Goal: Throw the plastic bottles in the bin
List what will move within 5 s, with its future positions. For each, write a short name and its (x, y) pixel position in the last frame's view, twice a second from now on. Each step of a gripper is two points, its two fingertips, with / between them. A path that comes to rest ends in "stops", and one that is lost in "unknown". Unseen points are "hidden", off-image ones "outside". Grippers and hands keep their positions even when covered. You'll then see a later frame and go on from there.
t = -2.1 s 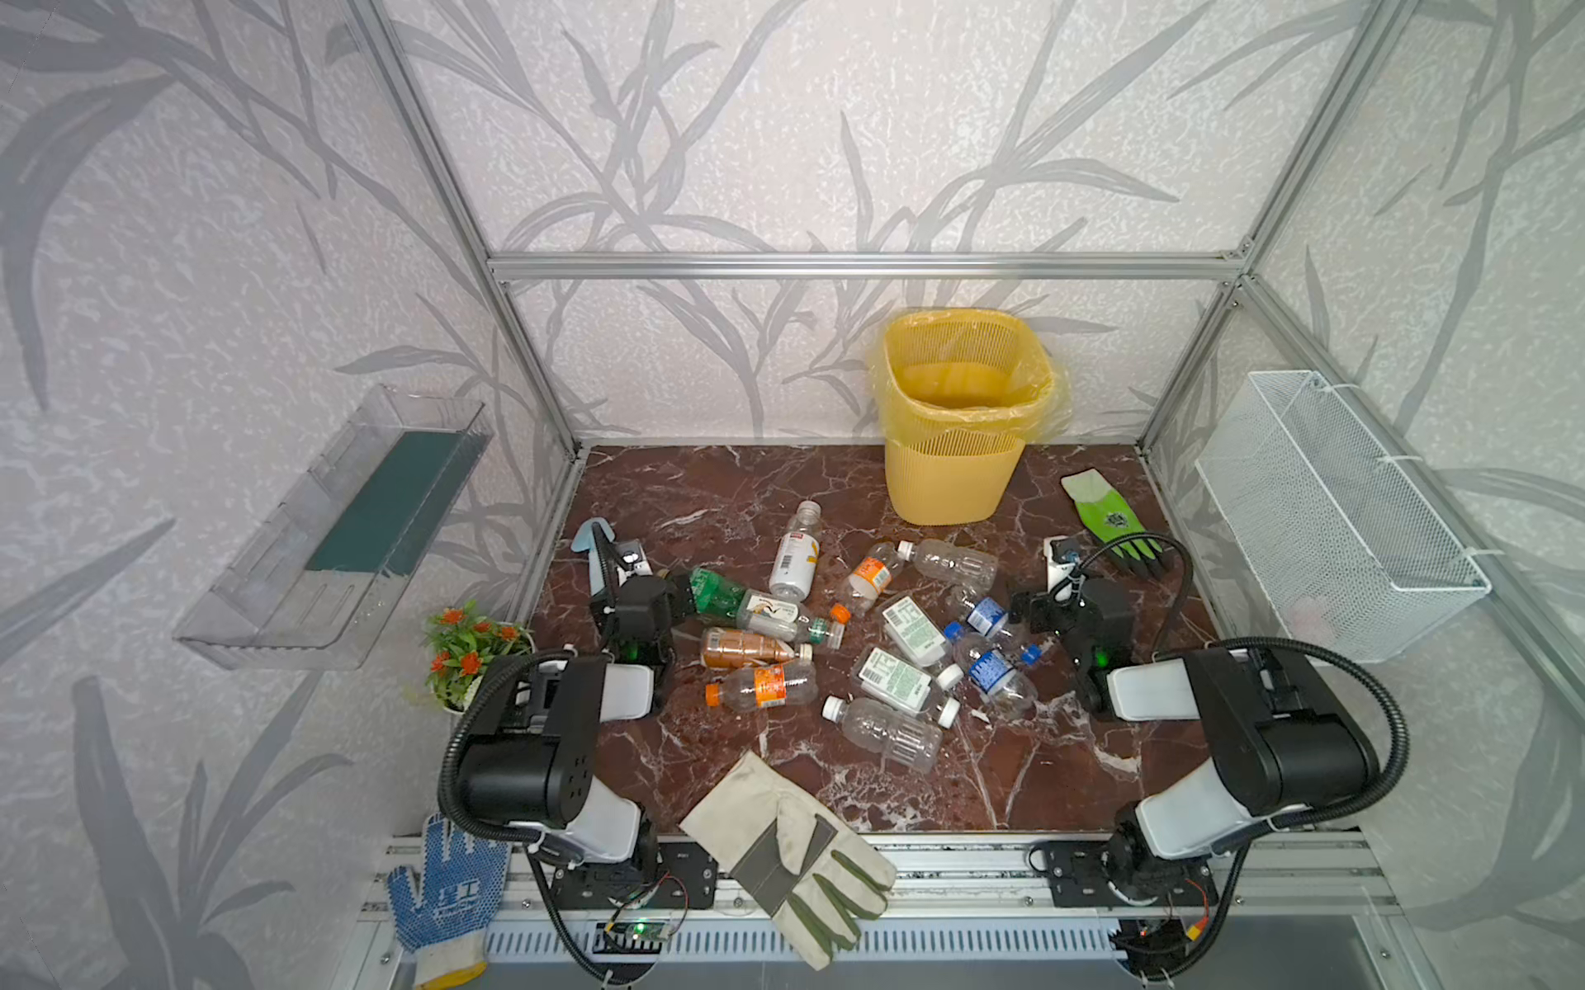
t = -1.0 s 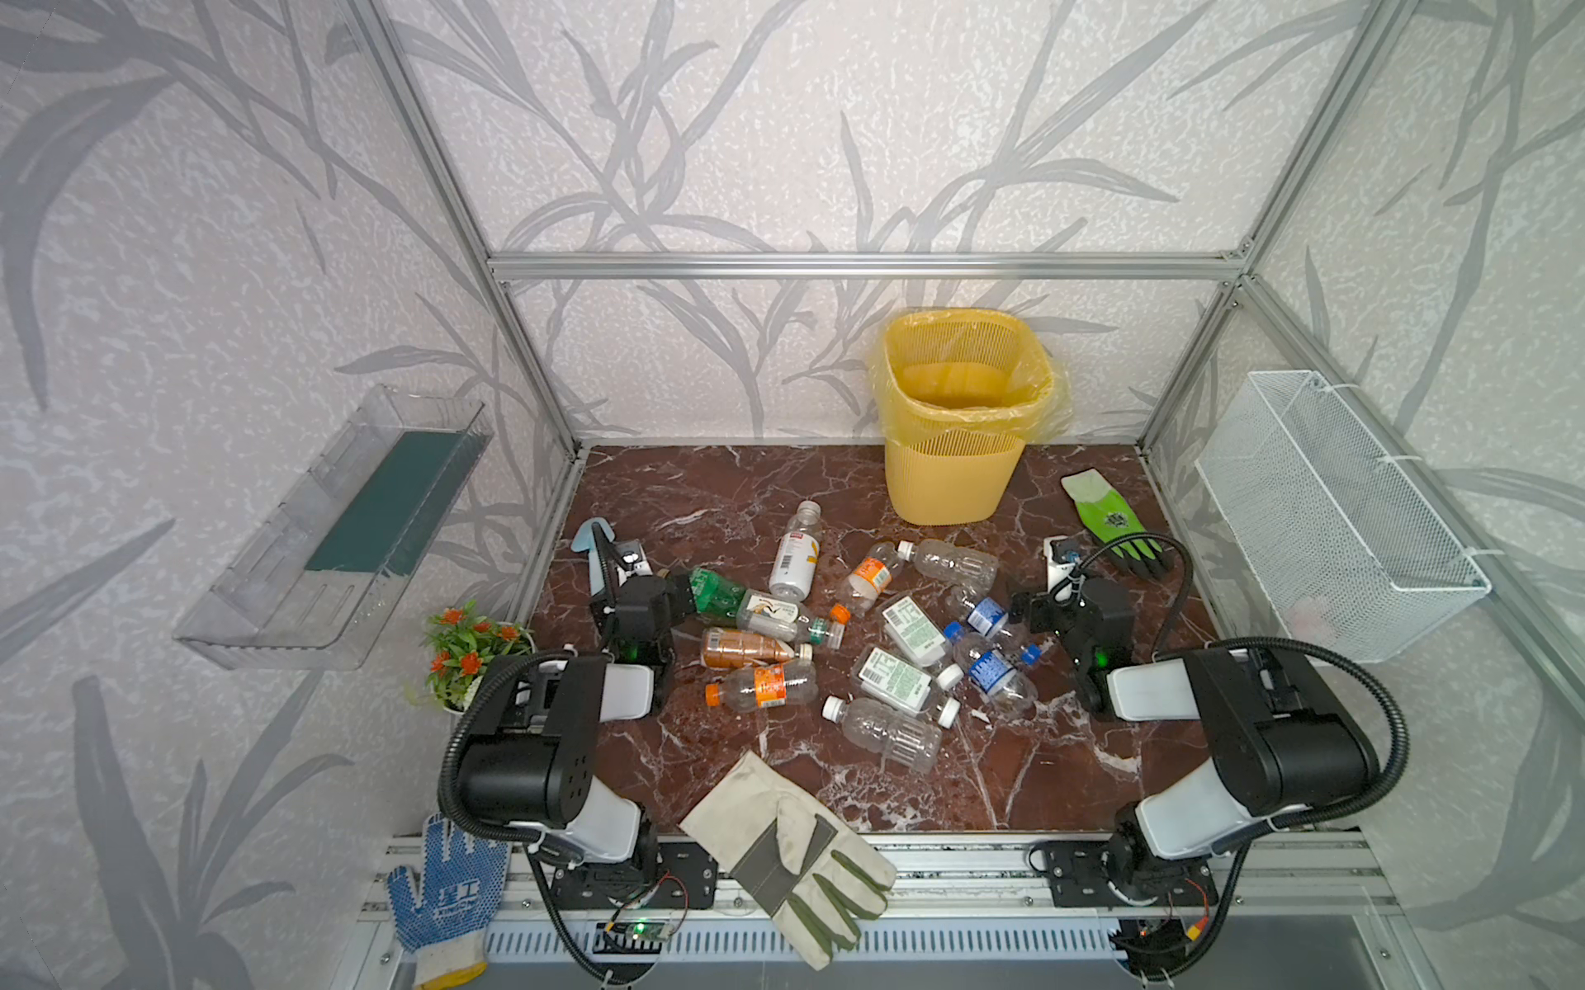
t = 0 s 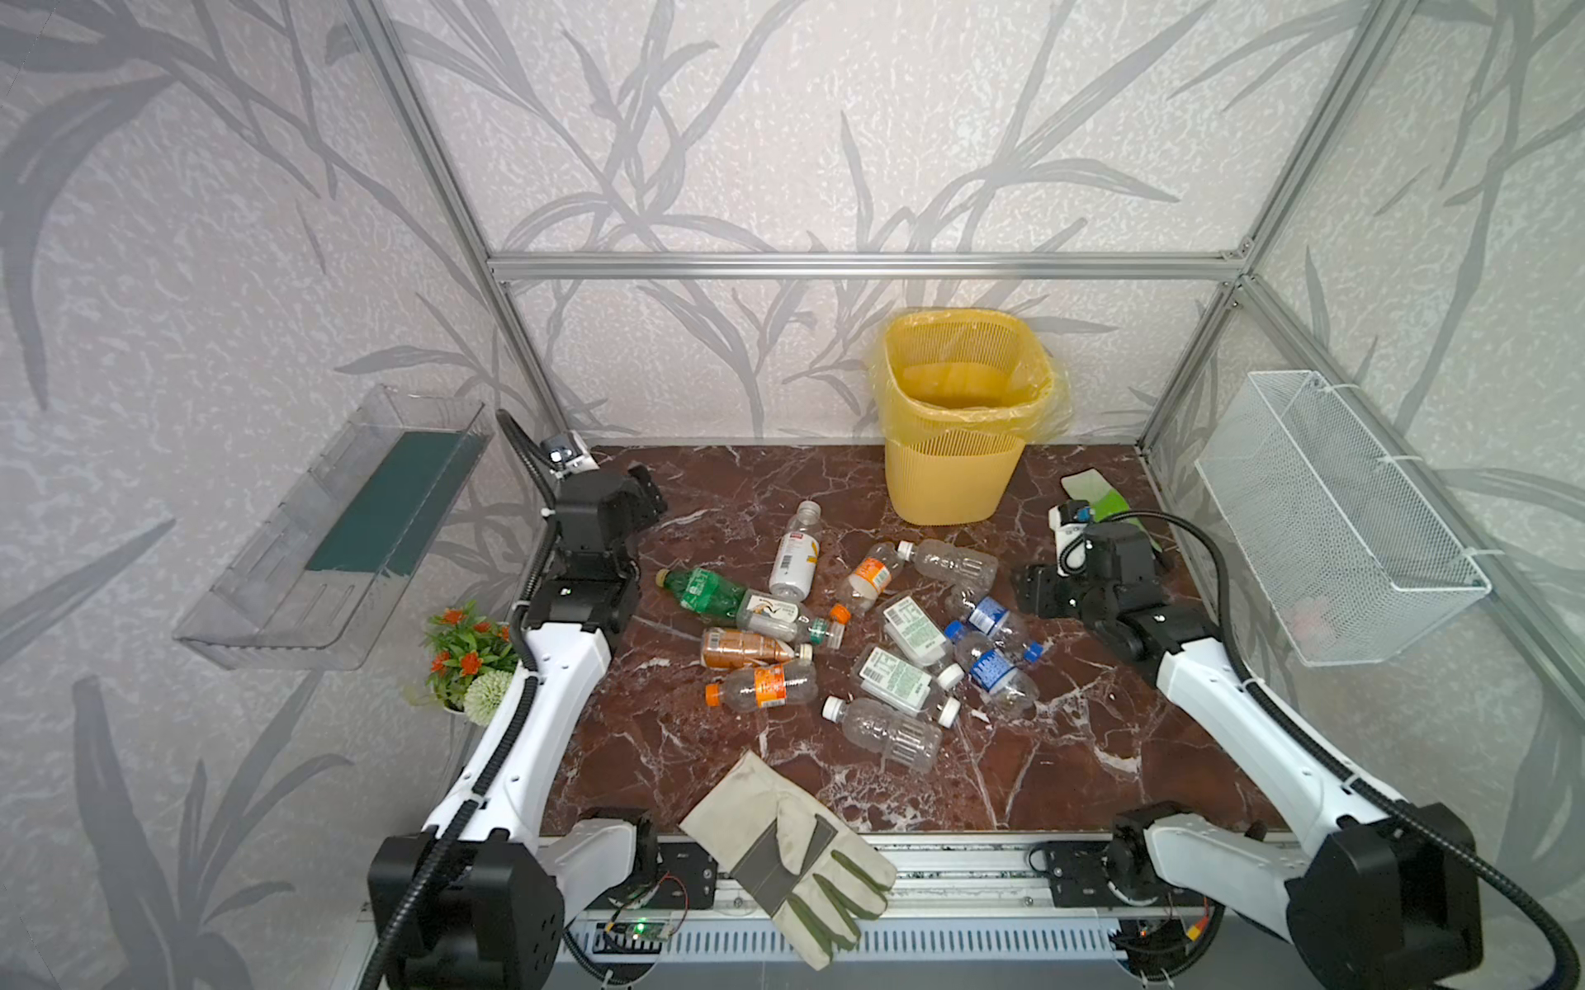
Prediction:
clear bottle with blue label and cap: (991, 671) (991, 671) (991, 671) (1007, 667) (1049, 657) (1082, 622) (1032, 467) (961, 354) hidden hidden hidden
robot's left gripper: (583, 491)/(638, 467) (666, 539)/(717, 533) (668, 539)/(720, 536) (668, 539)/(720, 537) (669, 539)/(721, 537) (678, 544)/(728, 540) (697, 548)/(744, 540) (757, 521)/(806, 518) (765, 543)/(811, 544) (779, 549)/(823, 550) (788, 556)/(816, 554)
robot's right gripper: (1010, 574)/(1052, 573) (984, 660)/(1025, 651) (973, 685)/(1014, 671) (974, 690)/(1008, 676) (984, 673)/(1009, 663) (1066, 667)/(1096, 679) (1056, 299)/(1096, 316) (1063, 402)/(1111, 425) (1045, 565)/(1095, 586) (1039, 594)/(1088, 614) (1040, 590)/(1088, 610)

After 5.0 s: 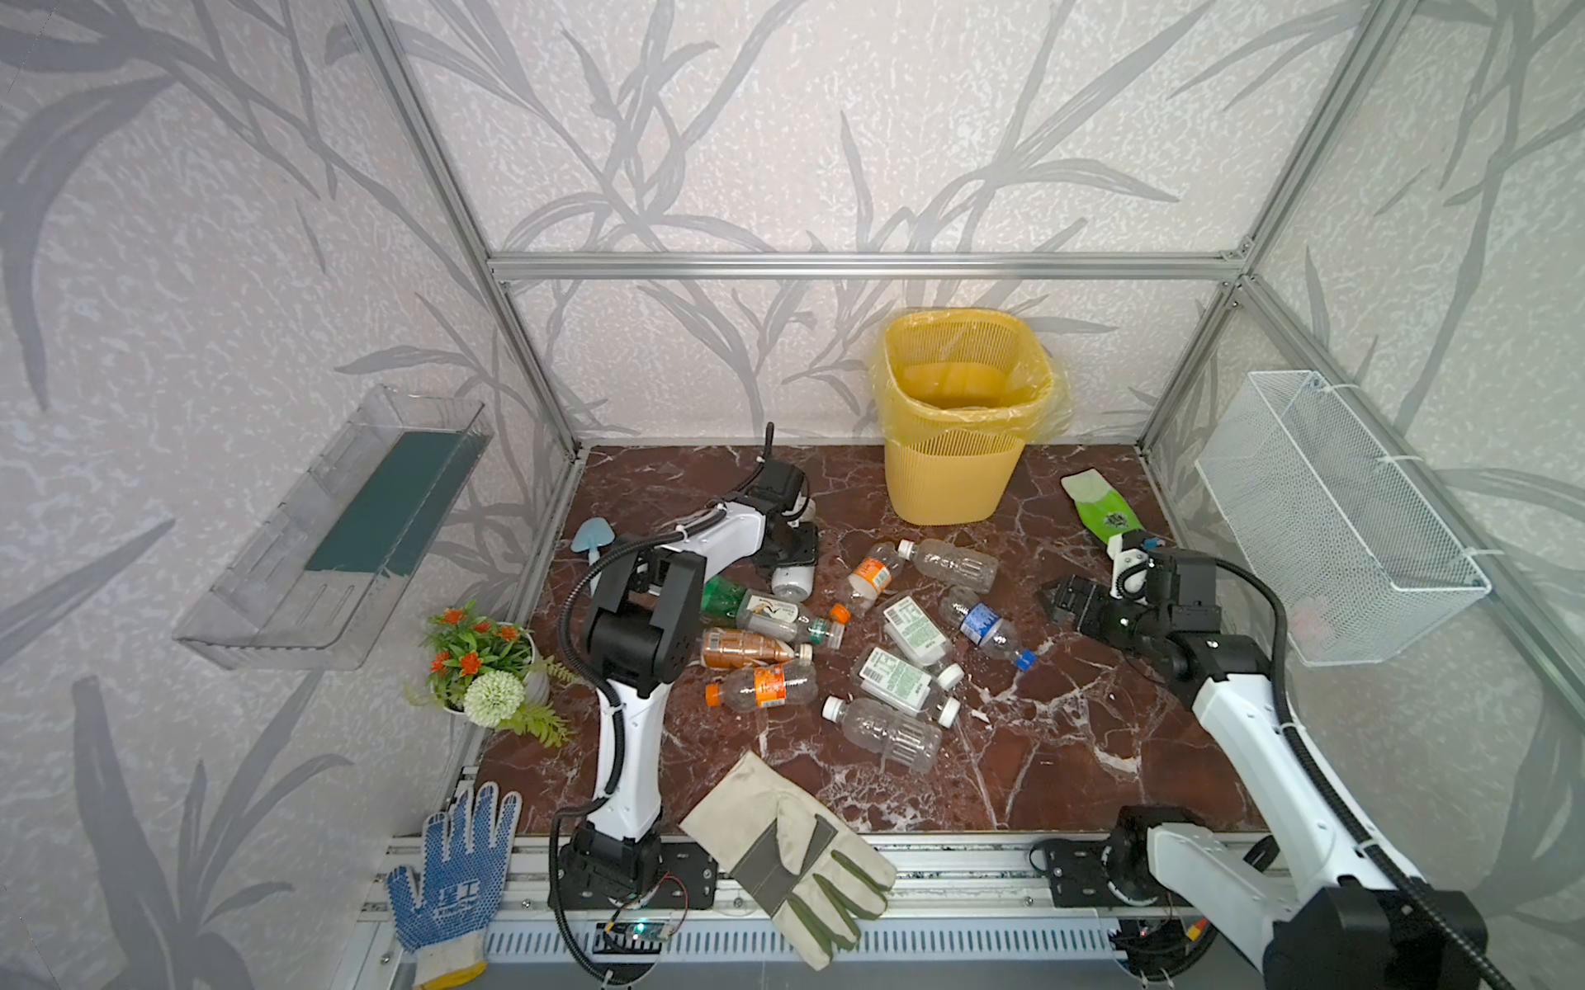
bottle with white and yellow label: (797, 552) (884, 366) (979, 400) (1055, 511) (1070, 514) (1045, 508) (1026, 506) (1033, 507) (1072, 527) (1072, 562) (996, 324)
robot's left gripper: (788, 556)/(816, 554) (835, 338)/(874, 328) (815, 388)/(869, 374) (719, 470)/(775, 453) (697, 519)/(754, 504) (676, 534)/(737, 524) (662, 550)/(726, 541) (661, 558)/(724, 548) (676, 565)/(736, 555) (696, 584)/(748, 565) (679, 615)/(734, 588)
robot's right gripper: (1040, 590)/(1088, 610) (1033, 590)/(1076, 612) (1031, 591)/(1074, 612) (1019, 591)/(1065, 613) (1083, 536)/(1135, 572) (1058, 510)/(1108, 525) (1009, 492)/(1054, 502) (1014, 501)/(1047, 510) (1051, 522)/(1081, 532) (1067, 612)/(1098, 626) (992, 305)/(1049, 318)

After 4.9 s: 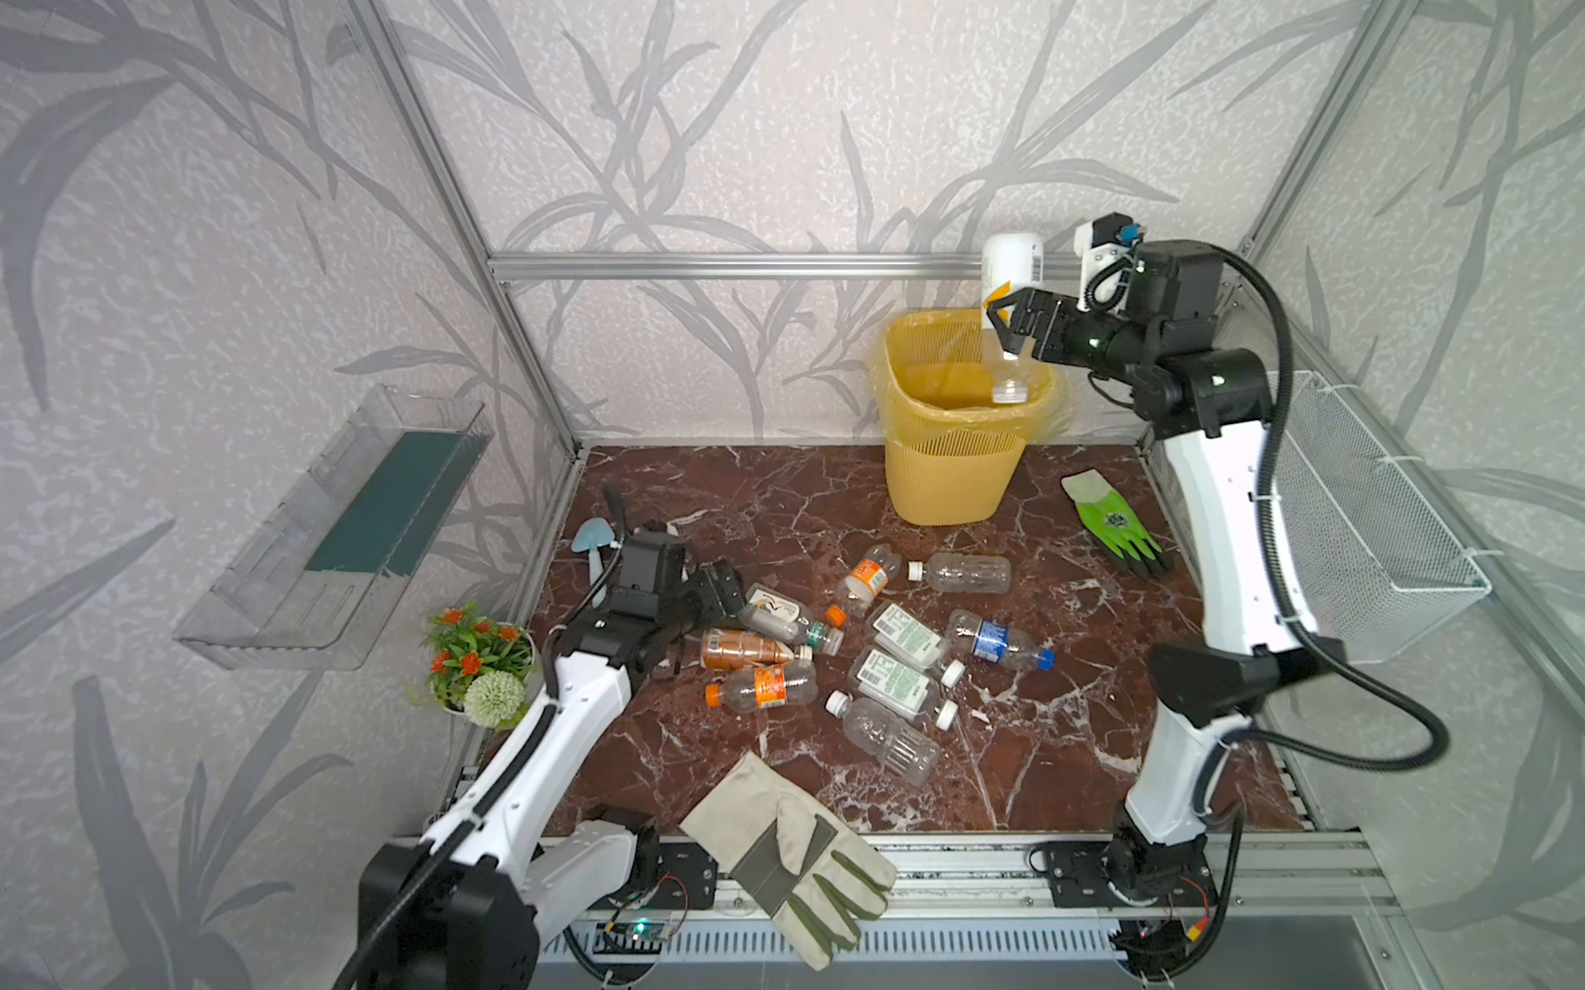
bottle with white and yellow label: (1010, 314) (939, 364) hidden hidden hidden hidden hidden hidden hidden hidden hidden
clear bottle with orange label and cap: (763, 686) (763, 686) (763, 686) (763, 686) (759, 693) (754, 703) (746, 702) (725, 659) (703, 616) (840, 434) (948, 322)
robot's left gripper: (687, 604)/(740, 579) (687, 653)/(737, 620) (735, 698)/(774, 650) (755, 736)/(787, 678) (762, 730)/(794, 674) (754, 722)/(776, 685) (743, 729)/(767, 696) (737, 717)/(759, 692) (704, 612)/(730, 588) (796, 409)/(822, 384) (788, 369)/(834, 338)
robot's right gripper: (994, 307)/(1049, 320) (1071, 415)/(1139, 423) (1046, 540)/(1111, 549) (1044, 531)/(1104, 545) (1057, 532)/(1112, 551) (1053, 535)/(1105, 554) (1051, 536)/(1101, 556) (1040, 551)/(1087, 571) (1037, 553)/(1082, 574) (1023, 581)/(1062, 607) (1019, 581)/(1058, 606)

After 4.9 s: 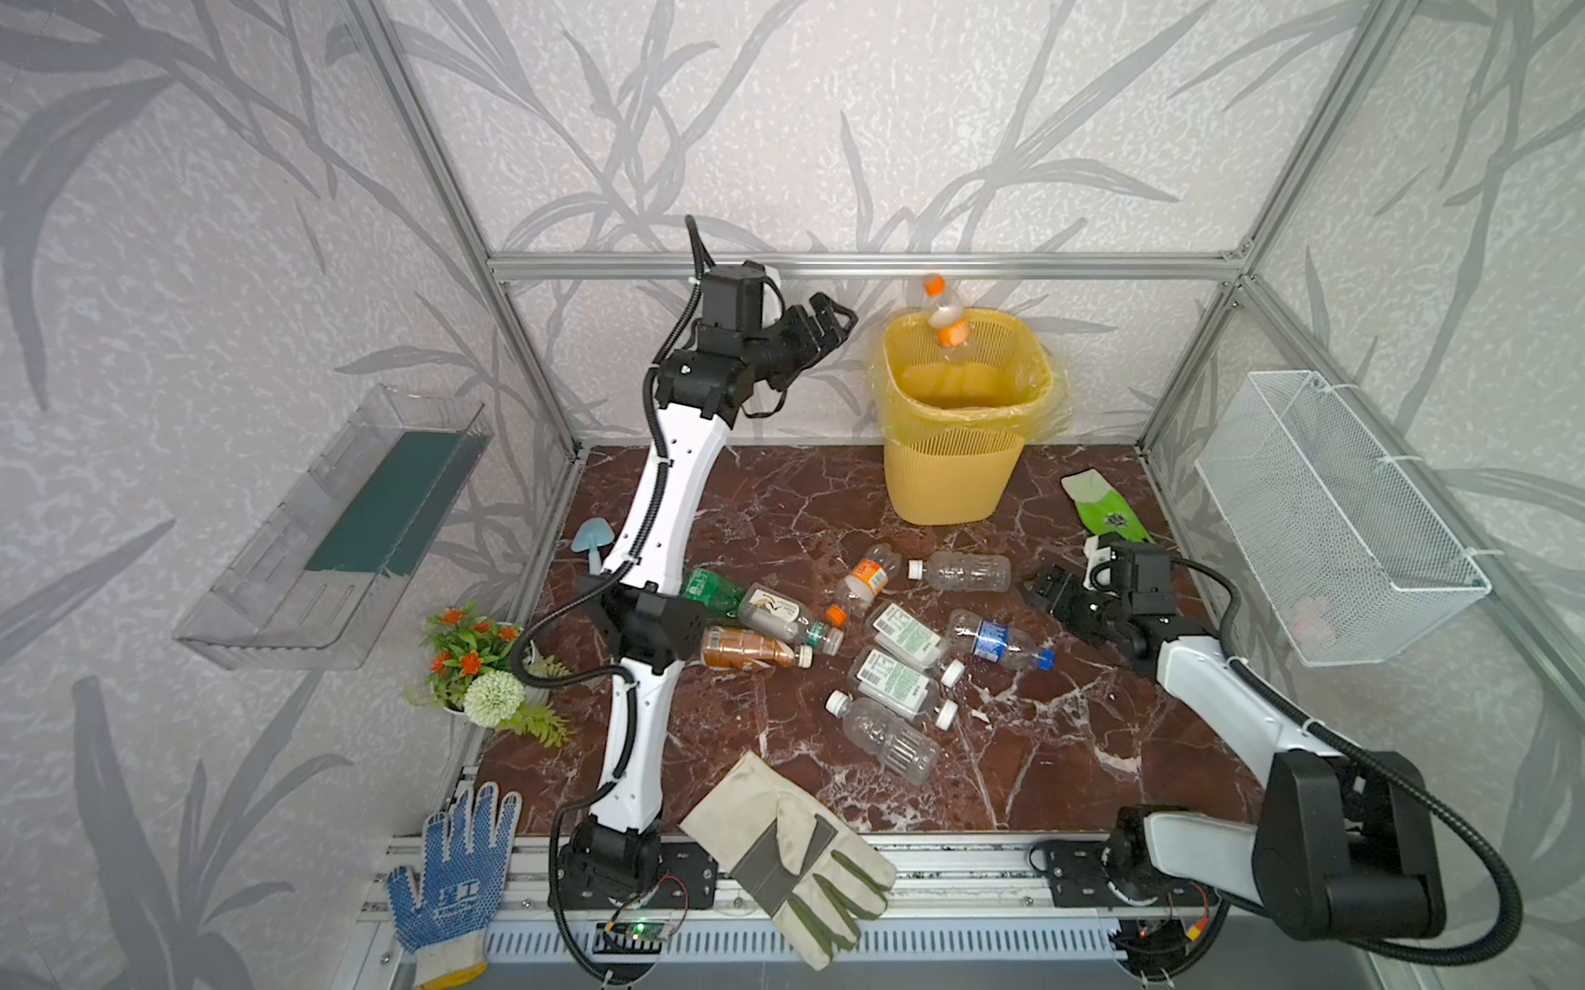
clear bottle with blue label and cap: (996, 641) (996, 641) (991, 641) (987, 641) (990, 639) (1040, 641) (1074, 483) (993, 411) (971, 403) stops
robot's left gripper: (815, 353)/(856, 320) (680, 478)/(742, 462) (661, 537)/(723, 530) (663, 537)/(726, 529) (664, 536)/(726, 528) (668, 536)/(729, 528) (676, 536)/(735, 526) (683, 584)/(739, 559) (710, 681)/(753, 635) stops
robot's right gripper: (1019, 582)/(1058, 609) (1003, 583)/(1048, 597) (974, 643)/(1021, 635) (969, 649)/(1014, 635) (964, 651)/(997, 638) (1000, 637)/(1030, 634) (1064, 549)/(1094, 564) (1075, 376)/(1121, 400) (1038, 563)/(1080, 591) (1024, 561)/(1065, 586) (1021, 558)/(1060, 581)

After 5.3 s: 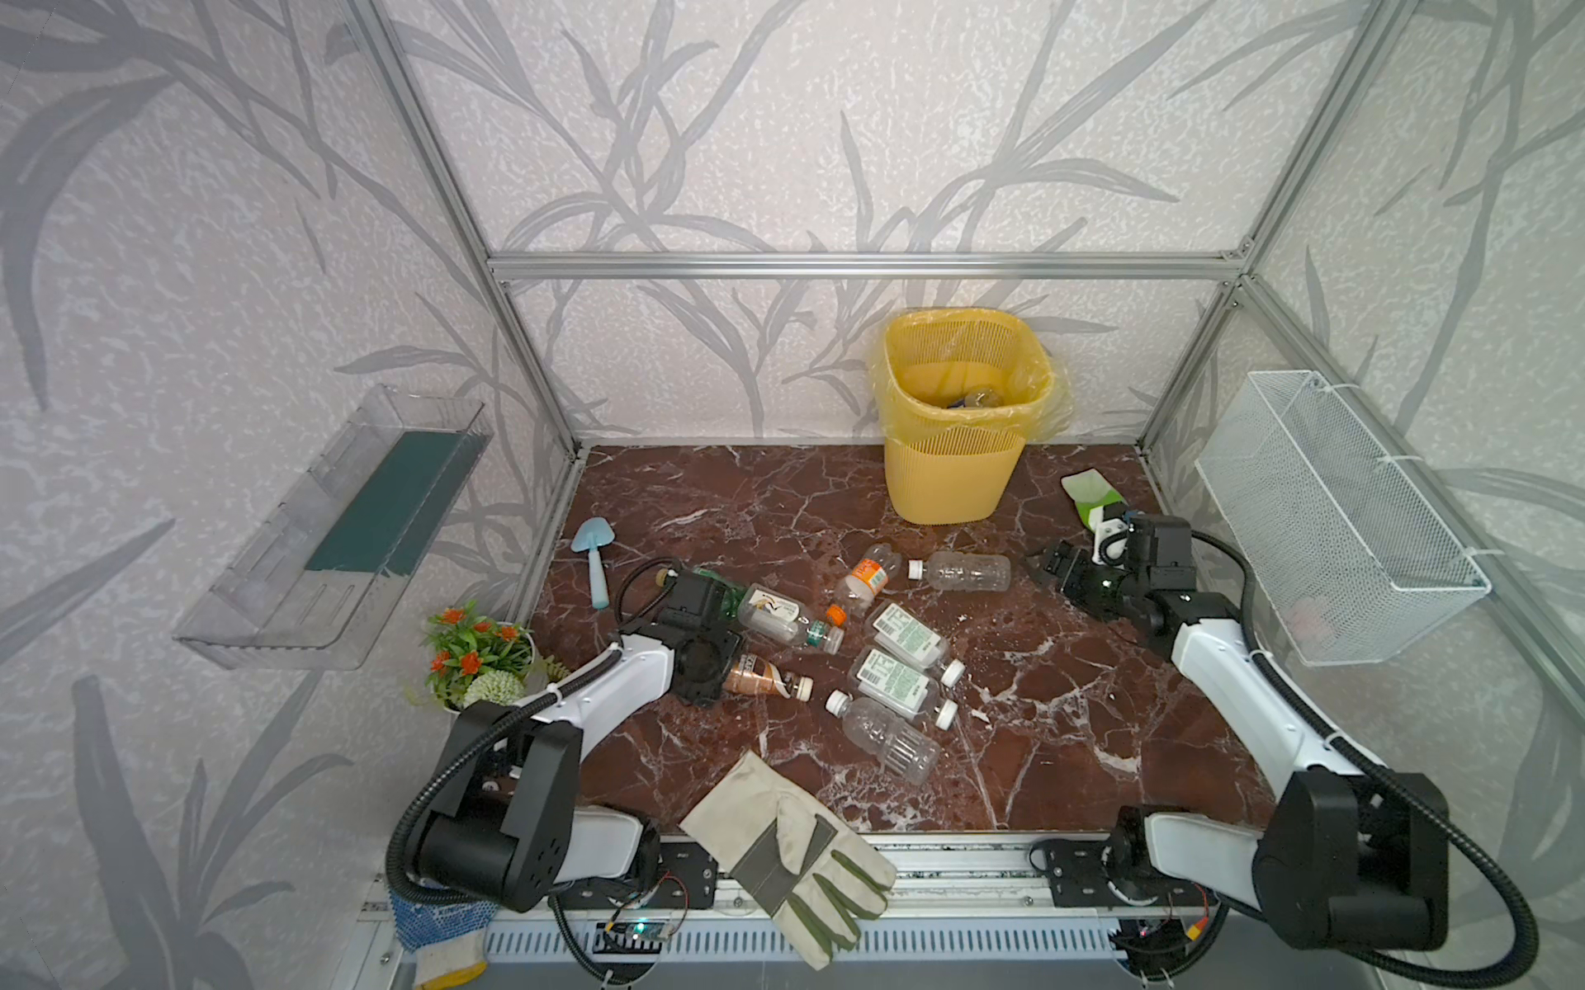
brown bottle with cream cap: (753, 676) (745, 676) (745, 674) (739, 665) (718, 631) (757, 510) (834, 425) (948, 401) hidden hidden hidden
robot's left gripper: (715, 686)/(734, 649) (690, 700)/(720, 647) (715, 695)/(746, 647) (717, 677)/(736, 647) (694, 627)/(713, 600) (739, 519)/(757, 496) (823, 363)/(851, 327) (794, 359)/(836, 326) (646, 516)/(698, 483) (626, 552)/(686, 531) (631, 552)/(691, 532)
robot's right gripper: (1021, 558)/(1060, 582) (1021, 560)/(1059, 584) (1020, 564)/(1058, 588) (1020, 566)/(1058, 589) (1011, 608)/(1049, 632) (1003, 609)/(1038, 634) (994, 610)/(1027, 636) (988, 609)/(1021, 634) (961, 620)/(1004, 627) (897, 639)/(942, 612) (893, 646)/(934, 616)

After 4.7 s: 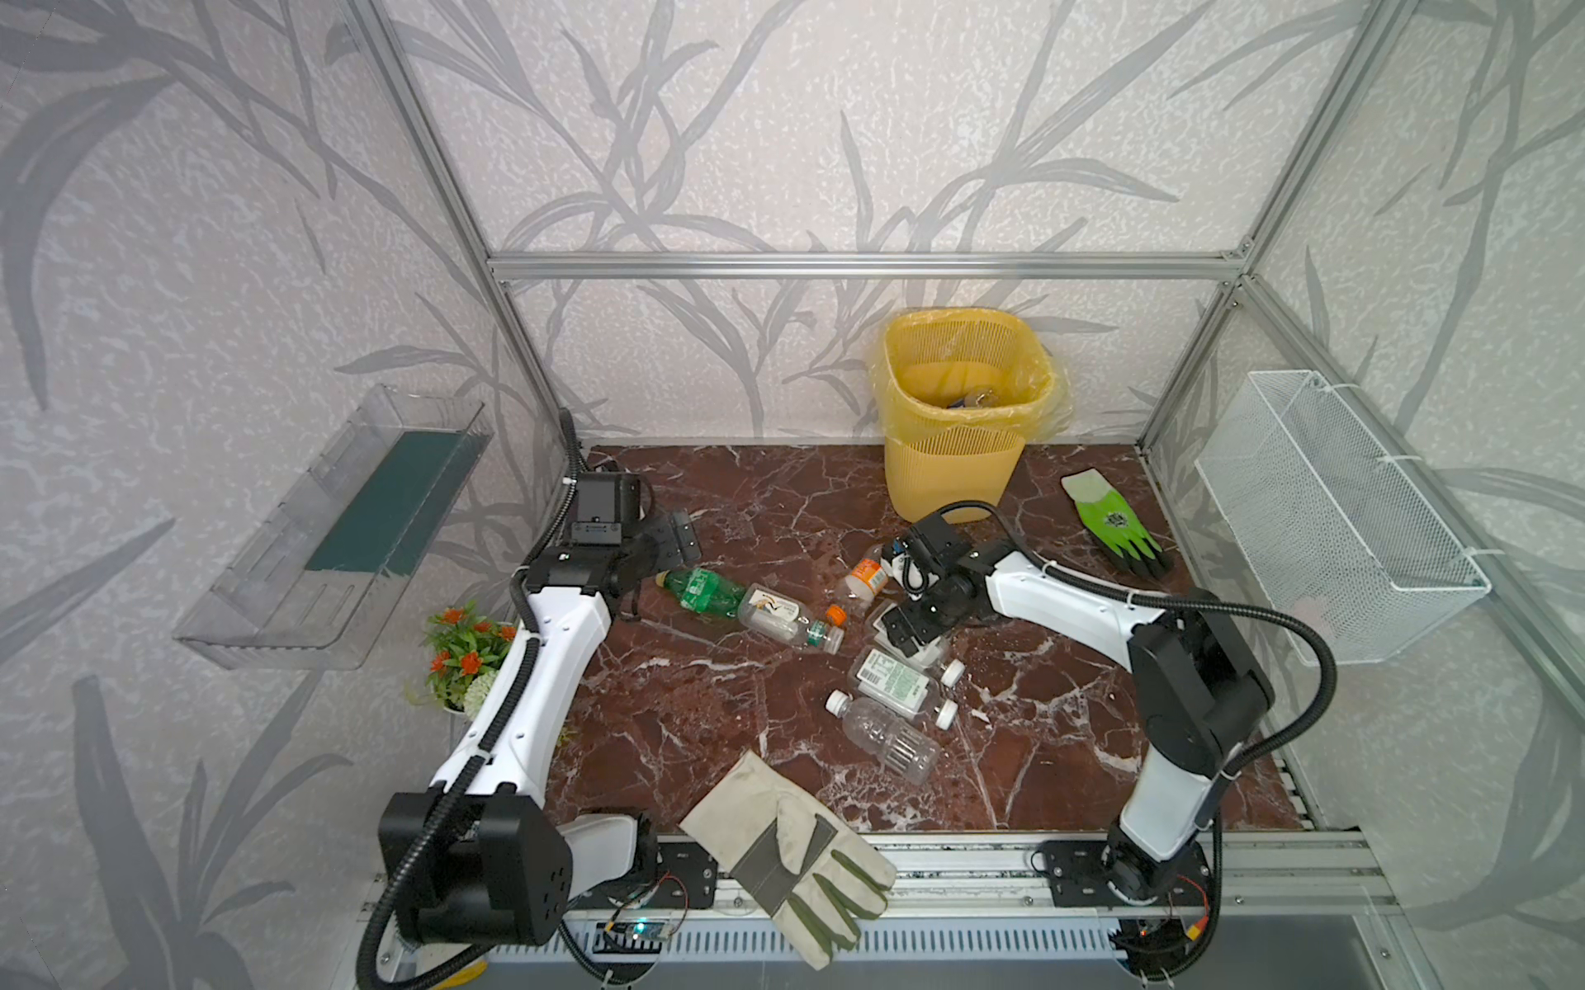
clear bottle with pale green label: (916, 641) (916, 641) (939, 636) (950, 544) (961, 451) (968, 396) stops
green bottle with yellow cap: (703, 589) (703, 589) (703, 589) (703, 589) (703, 589) (703, 589) (703, 589) (702, 590) (693, 589) (673, 580) (830, 287)
robot's left gripper: (630, 552)/(689, 531) (632, 552)/(692, 532) (635, 552)/(694, 532) (658, 556)/(712, 536) (670, 613)/(719, 577) (678, 649)/(721, 605) (693, 624)/(725, 575) (700, 614)/(726, 567) (691, 607)/(709, 577) (651, 639)/(668, 608) (809, 312)/(844, 275)
robot's right gripper: (893, 640)/(935, 611) (895, 646)/(933, 619) (922, 637)/(938, 627) (1052, 663)/(1072, 668) (990, 309)/(1044, 324) (1057, 437)/(1125, 443) (1014, 562)/(1073, 570) (1006, 553)/(1062, 561) (1004, 564)/(1060, 572) (996, 591)/(1049, 600) (987, 586)/(1036, 598)

